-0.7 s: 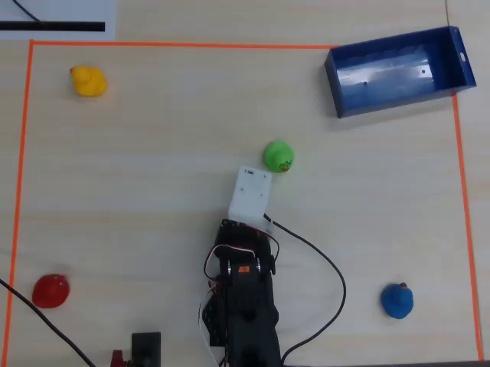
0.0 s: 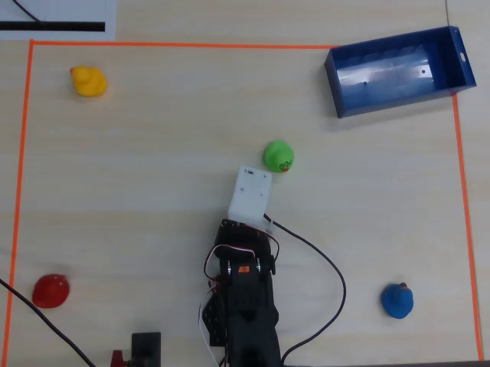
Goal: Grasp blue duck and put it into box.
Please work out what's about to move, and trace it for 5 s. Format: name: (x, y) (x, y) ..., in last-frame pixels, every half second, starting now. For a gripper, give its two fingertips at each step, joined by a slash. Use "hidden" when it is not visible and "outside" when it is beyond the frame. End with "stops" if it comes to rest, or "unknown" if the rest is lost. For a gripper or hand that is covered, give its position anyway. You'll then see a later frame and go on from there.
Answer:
gripper: (239, 225)/(239, 225) (239, 225)/(239, 225) (239, 225)/(239, 225) (239, 225)/(239, 225) (239, 225)/(239, 225) (239, 225)/(231, 223) (347, 180)/(327, 161) (470, 257)/(455, 218) (462, 307)/(453, 267) (432, 313)/(424, 274) (413, 313)/(405, 275)

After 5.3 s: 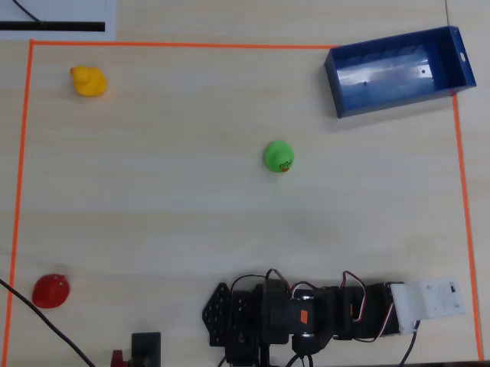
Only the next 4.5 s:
gripper: (413, 313)/(410, 299) (444, 236)/(443, 230) (376, 87)/(375, 82) (397, 56)/(394, 52) (417, 62)/(401, 49) (406, 61)/(402, 57) (257, 144)/(257, 144) (247, 206)/(247, 206) (247, 227)/(247, 227) unknown

